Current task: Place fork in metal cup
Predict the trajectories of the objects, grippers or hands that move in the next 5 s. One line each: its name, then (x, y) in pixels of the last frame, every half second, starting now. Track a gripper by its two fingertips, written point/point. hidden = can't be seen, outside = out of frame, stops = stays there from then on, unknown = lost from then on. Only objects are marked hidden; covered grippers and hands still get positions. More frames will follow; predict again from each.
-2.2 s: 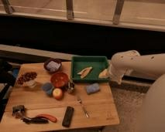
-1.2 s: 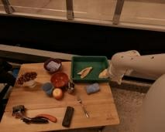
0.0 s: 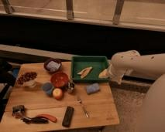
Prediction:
robot's right gripper: (102, 76)/(120, 82) (95, 80)/(113, 83) (81, 85)/(99, 83) (74, 87)/(91, 84) (74, 88)/(91, 85) (73, 96)/(89, 94) (72, 100)/(87, 98) (72, 101)/(87, 98) (71, 100)/(86, 97) (70, 100)/(85, 96) (70, 99)/(85, 95)

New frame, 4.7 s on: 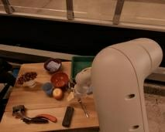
silver fork: (83, 107) (83, 107) (83, 107) (76, 110) (75, 110) (77, 104) (80, 94) (79, 85) (80, 74) (76, 76) (73, 79)
robot's right gripper: (69, 100)/(85, 96) (69, 99)/(84, 95) (73, 99)/(81, 96) (76, 97)/(77, 97) (78, 97)/(79, 97) (81, 92)/(82, 91) (85, 84)/(86, 84) (86, 76)/(87, 76) (84, 66)/(85, 66) (81, 65)/(82, 65) (79, 69)/(80, 69)

